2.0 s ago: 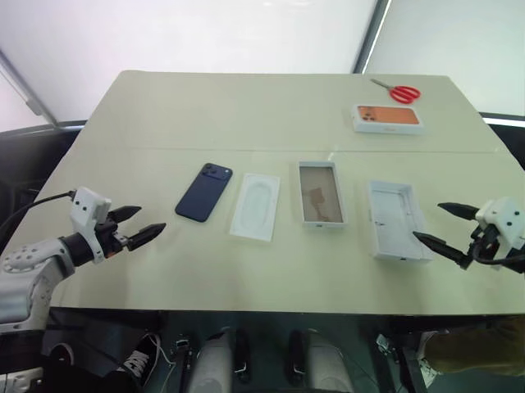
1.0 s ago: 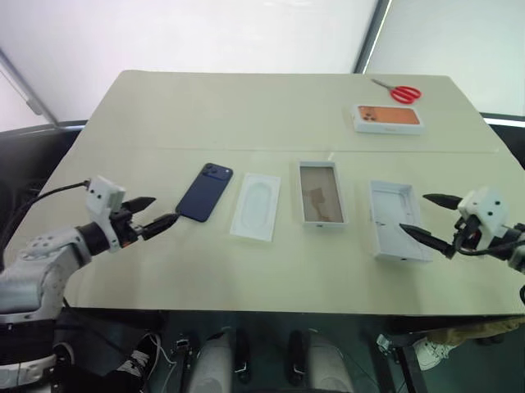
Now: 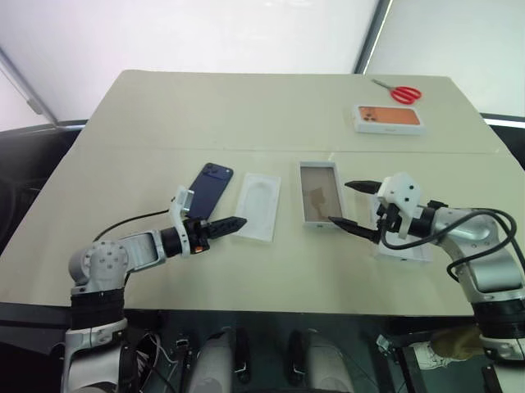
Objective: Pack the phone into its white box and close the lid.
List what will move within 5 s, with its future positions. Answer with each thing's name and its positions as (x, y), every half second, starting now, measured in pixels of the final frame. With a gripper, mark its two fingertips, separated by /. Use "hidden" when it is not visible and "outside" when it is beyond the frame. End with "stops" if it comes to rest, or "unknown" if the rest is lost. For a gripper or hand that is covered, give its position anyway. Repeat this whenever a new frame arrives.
white insert tray: (255, 206) (260, 204) (264, 201) (249, 173) (247, 166) (244, 160) (262, 179) (276, 196) (282, 202) (287, 215) (287, 215)
white box base with brown interior: (321, 195) (321, 195) (321, 195) (321, 195) (307, 204) (290, 216) stops
left gripper: (238, 223)/(247, 220) (240, 224)/(245, 222) (242, 225)/(244, 223) (232, 203)/(235, 201) (231, 198)/(233, 195) (228, 194)/(231, 191) (244, 210)/(247, 207) (257, 223)/(259, 222) (262, 229)/(264, 227) (257, 236)/(267, 221) (234, 206)/(241, 201)
right gripper: (344, 184)/(328, 217) (341, 183)/(326, 217) (339, 183)/(323, 216) (321, 197)/(309, 232) (302, 221)/(295, 243) (285, 246)/(282, 253) (310, 225)/(306, 241) (335, 208)/(330, 231) (336, 204)/(331, 227) (331, 197)/(326, 220) (299, 192)/(297, 196)

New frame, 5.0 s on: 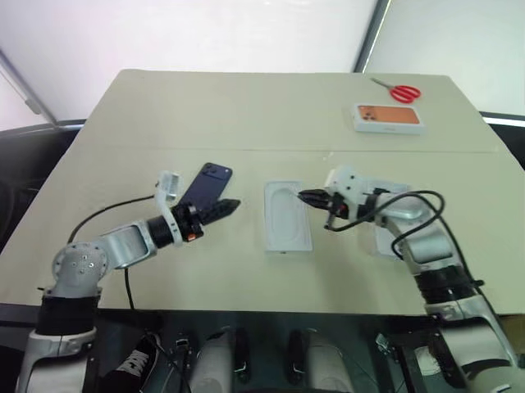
white insert tray: (287, 215) (285, 215) (283, 215) (285, 215) (279, 217) (278, 219) stops
white box base with brown interior: (287, 217) (285, 217) (283, 217) (285, 217) (279, 219) (278, 220) stops
left gripper: (234, 206)/(241, 201) (215, 195)/(222, 186) (196, 188)/(203, 180) (185, 188)/(190, 184) (194, 199)/(203, 194) (202, 205)/(210, 201) (202, 205)/(212, 200) (210, 207)/(224, 201) (205, 205)/(218, 196) (203, 206)/(212, 200) (206, 207)/(211, 204)
right gripper: (299, 192)/(297, 196) (281, 206)/(280, 209) (274, 184)/(273, 187) (238, 190)/(238, 192) (226, 201)/(226, 204) (224, 201)/(224, 205) (221, 203)/(221, 206) stops

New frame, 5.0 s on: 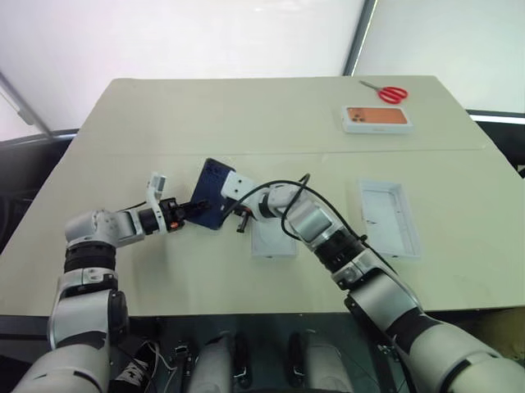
dark blue phone: (210, 195) (204, 189) (205, 194) (206, 193) (208, 196) (209, 196) (208, 195) (207, 194) (229, 185) (258, 183) (262, 187)
white insert tray: (274, 219) (272, 219) (272, 219) (275, 219) (276, 219) (276, 219) (267, 210) (261, 193) stops
white box base with brown interior: (274, 220) (272, 221) (272, 221) (275, 220) (276, 220) (276, 219) (267, 211) (261, 195) stops
left gripper: (206, 207)/(211, 204) (203, 201)/(207, 197) (205, 205)/(209, 202) (206, 204)/(210, 201) (208, 206)/(212, 204) (210, 207)/(214, 205) (208, 205)/(212, 203) (208, 205)/(212, 202) (229, 196)/(233, 193) (254, 196)/(259, 192) (252, 194)/(263, 185)
right gripper: (221, 205)/(221, 209) (222, 192)/(221, 197) (262, 228)/(262, 251) (269, 241)/(271, 266) (273, 243)/(273, 258) (271, 242)/(270, 256) (264, 237)/(262, 245) (253, 214)/(249, 230) (277, 199)/(270, 223) (305, 177)/(294, 205) (306, 176)/(294, 205)

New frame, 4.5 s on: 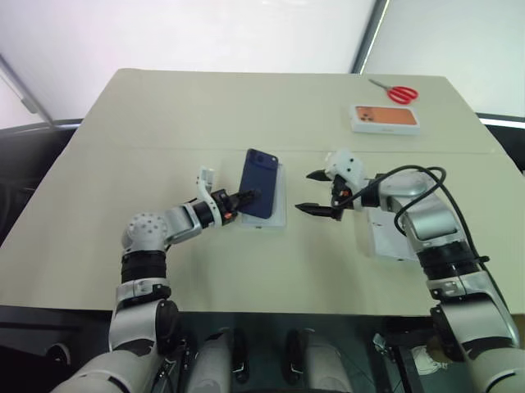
dark blue phone: (258, 183) (262, 187) (266, 191) (263, 194) (263, 194) (278, 196) (322, 210) (345, 213) stops
white box base with brown interior: (263, 196) (263, 196) (263, 196) (263, 196) (263, 196) (279, 198) (322, 211) (345, 214) stops
white box lid with blue phone picture: (395, 221) (395, 221) (395, 221) (395, 221) (395, 221) (399, 223) (404, 225) (413, 226) (418, 226) (422, 226) (424, 224)
left gripper: (254, 196)/(259, 192) (252, 194)/(263, 185) (250, 192)/(267, 178) (241, 178)/(249, 171) (230, 199)/(236, 189) (255, 200)/(258, 197) (299, 207)/(301, 205) (319, 212)/(322, 209) (306, 200)/(308, 198) (274, 185)/(278, 190) (250, 184)/(258, 204)
right gripper: (305, 177)/(294, 205) (306, 176)/(294, 205) (306, 176)/(294, 205) (300, 178)/(290, 203) (290, 194)/(290, 196) (299, 197)/(299, 201) (345, 214)/(345, 217) (366, 214)/(366, 217) (369, 216)/(369, 219) (380, 218)/(374, 221) (397, 215)/(379, 222)

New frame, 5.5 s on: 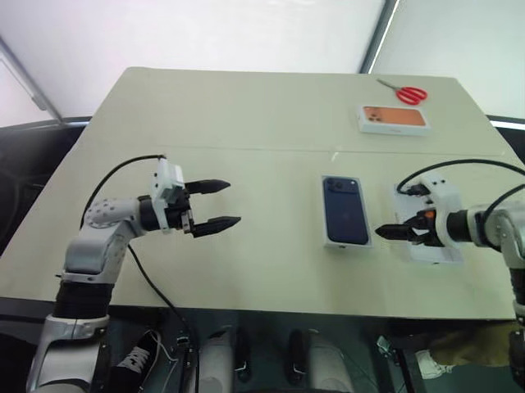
white box lid with blue phone picture: (426, 223) (426, 223) (422, 217) (368, 154) (308, 178) (303, 199) (320, 201) (336, 212) (339, 212) (346, 212) (353, 209)
left gripper: (231, 184)/(241, 218) (234, 190)/(244, 224) (235, 188)/(246, 223) (234, 179)/(249, 205) (239, 173)/(259, 192) (286, 192)/(288, 194) (310, 194)/(312, 196) (326, 196)/(327, 197) (301, 201)/(302, 203) (314, 202)/(316, 203) (323, 193)/(325, 195)
right gripper: (397, 227)/(375, 231) (397, 232)/(384, 233) (394, 221)/(388, 218) (353, 158)/(348, 154) (304, 181)/(299, 178) (300, 197)/(294, 193) (336, 179)/(332, 173) (372, 185)/(369, 184) (360, 190)/(359, 192) (365, 194)/(364, 196) (374, 195)/(373, 198)

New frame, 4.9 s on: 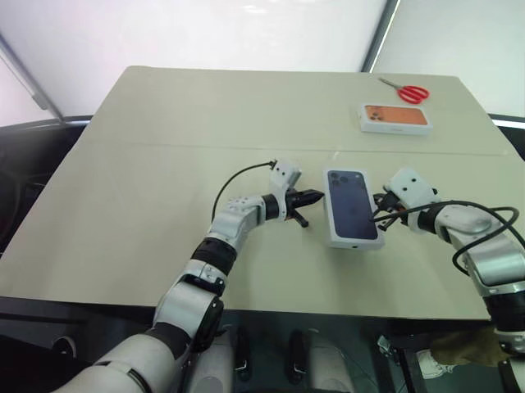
left gripper: (323, 193)/(325, 195) (324, 194)/(325, 196) (323, 198)/(325, 200) (322, 209)/(323, 211) (324, 218)/(325, 219) (325, 213)/(326, 215) (325, 209)/(326, 211) (328, 176)/(330, 178) (330, 206)/(332, 208) (280, 191)/(291, 203) (221, 177)/(239, 194)
right gripper: (374, 196)/(373, 198) (375, 195)/(374, 197) (375, 198)/(374, 200) (376, 210)/(375, 213) (377, 223)/(376, 225) (377, 218)/(377, 220) (378, 214)/(377, 216) (372, 183)/(371, 185) (358, 212)/(357, 214) (358, 194)/(345, 209) (361, 173)/(340, 196)

